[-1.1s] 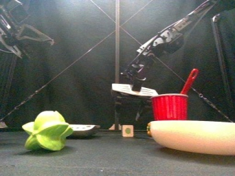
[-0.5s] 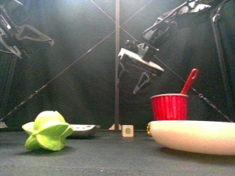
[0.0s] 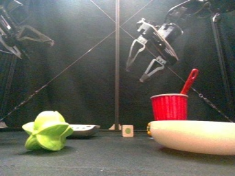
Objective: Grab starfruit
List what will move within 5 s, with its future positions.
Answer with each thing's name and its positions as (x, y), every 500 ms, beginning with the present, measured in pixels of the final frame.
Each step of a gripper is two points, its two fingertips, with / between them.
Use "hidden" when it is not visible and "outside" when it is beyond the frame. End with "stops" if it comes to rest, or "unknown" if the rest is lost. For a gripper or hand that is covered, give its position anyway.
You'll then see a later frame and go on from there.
left gripper: (53, 44)/(30, 59) (53, 44)/(30, 60) (57, 40)/(32, 55) (69, 30)/(68, 54) outside outside (91, 0)/(92, 0) (100, 1)/(100, 5) (97, 12)/(92, 25) (88, 36)/(79, 48) (83, 61)/(66, 70)
right gripper: (127, 71)/(141, 81) (137, 66)/(148, 79) (137, 67)/(148, 79) (135, 45)/(145, 61) (146, 42)/(152, 57) (155, 39)/(159, 53) (158, 39)/(162, 53) (159, 40)/(163, 54) (160, 41)/(163, 55) (161, 41)/(164, 55) (163, 41)/(166, 55)

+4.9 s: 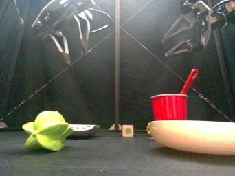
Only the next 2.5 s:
green starfruit: (48, 131) (48, 131) (49, 131) (52, 131) (55, 131) (57, 132)
left gripper: (84, 54)/(70, 64) (78, 88)/(52, 95) (74, 113)/(41, 116) (74, 122)/(39, 123) (73, 132)/(37, 129) (73, 138)/(35, 133)

